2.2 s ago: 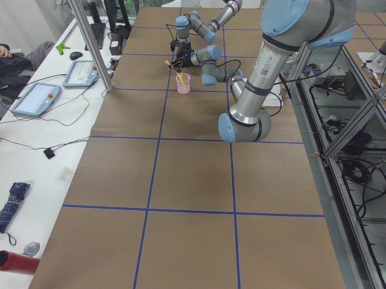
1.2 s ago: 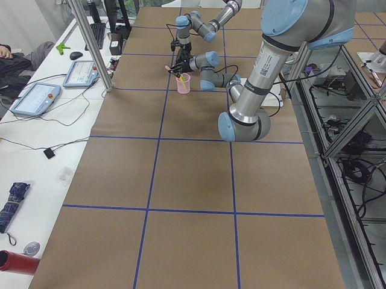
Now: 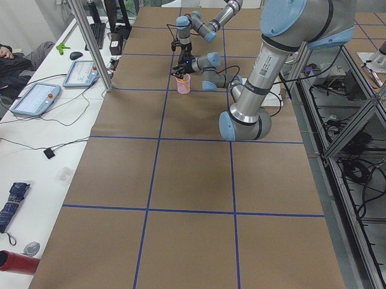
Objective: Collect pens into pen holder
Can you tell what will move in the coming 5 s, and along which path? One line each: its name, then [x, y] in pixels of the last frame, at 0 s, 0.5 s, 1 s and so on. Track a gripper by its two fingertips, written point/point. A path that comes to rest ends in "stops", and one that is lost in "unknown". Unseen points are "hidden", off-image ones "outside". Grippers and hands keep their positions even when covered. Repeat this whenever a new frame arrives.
purple pen: hidden hidden hidden hidden hidden hidden hidden [178, 46] [175, 47] [173, 48] [177, 58]
robot's left gripper: [171, 74]/[173, 70] [172, 71]/[176, 59] [170, 67]/[174, 55] [169, 67]/[173, 55] [168, 67]/[172, 55] [162, 67]/[166, 55] [157, 83]/[160, 70] [150, 110]/[156, 98] [149, 117]/[155, 105] [148, 119]/[154, 108] [146, 123]/[153, 111]
robot's right gripper: [189, 69]/[190, 63] [189, 68]/[190, 64] [190, 68]/[190, 65] [190, 68]/[190, 65] [190, 68]/[190, 66] [189, 66]/[189, 64] [182, 56]/[182, 54] [173, 45]/[173, 45] [168, 44]/[167, 44] [172, 51]/[171, 50] [175, 61]/[175, 60]

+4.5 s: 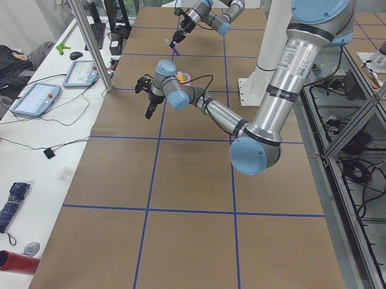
purple pen: [173, 48] [177, 58] [179, 66] [180, 72] [181, 78] [182, 81] stops
robot's left gripper: [148, 119]/[154, 107] [147, 123]/[153, 111] [146, 124]/[152, 113] [146, 126]/[152, 114] [146, 126]/[152, 114] [146, 126]/[152, 114] [141, 127]/[148, 116] [135, 139]/[145, 127] [136, 159]/[146, 147] [139, 184]/[148, 170] [140, 197]/[152, 180]
robot's right gripper: [172, 50]/[171, 50] [175, 60]/[174, 59] [177, 66]/[176, 65] [180, 72]/[179, 71] [180, 73]/[179, 71] [181, 71]/[178, 67] [180, 65]/[176, 60] [178, 54]/[177, 47] [177, 43]/[178, 35] [172, 29]/[174, 23] [173, 14]/[172, 8]

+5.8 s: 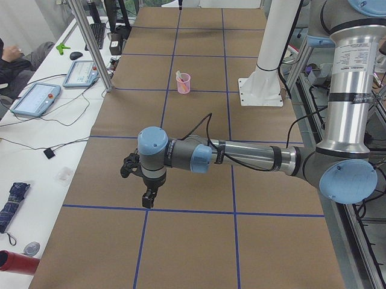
robot's left gripper: [150, 206]/[160, 186] [153, 205]/[162, 184] [154, 205]/[162, 184] [154, 205]/[162, 185] [154, 205]/[162, 185] [154, 205]/[162, 184] [157, 207]/[166, 186] stops
robot's right gripper: [180, 11]/[180, 6] [183, 9]/[184, 4] [190, 5]/outside stops

